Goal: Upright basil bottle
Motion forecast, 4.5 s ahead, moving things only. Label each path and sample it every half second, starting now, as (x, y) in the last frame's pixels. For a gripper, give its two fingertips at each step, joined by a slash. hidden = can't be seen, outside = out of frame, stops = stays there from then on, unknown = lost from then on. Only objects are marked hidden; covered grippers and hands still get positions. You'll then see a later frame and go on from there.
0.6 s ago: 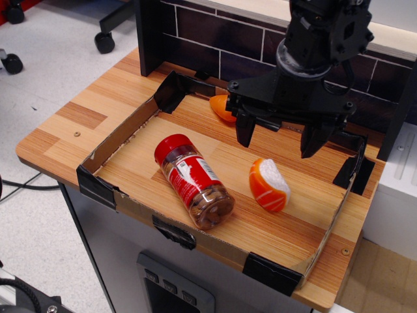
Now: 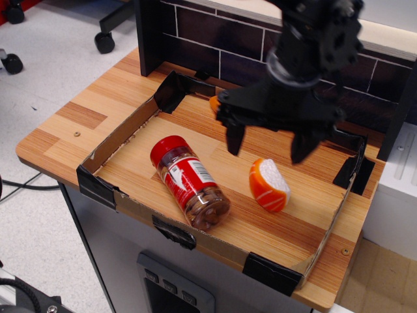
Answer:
red-capped spice bottle: (190, 183) (190, 183) (189, 183) (189, 183) (188, 182) (187, 181) (187, 180) (181, 169) (172, 151) (164, 136)
black robot gripper: (233, 155)/(296, 163) (207, 155)/(264, 156) (180, 155)/(232, 148) (153, 156)/(200, 141) (147, 157)/(193, 141) (147, 159)/(193, 144) (146, 161)/(193, 146) (142, 145)/(192, 131) (135, 117)/(191, 104) (130, 95)/(190, 83)

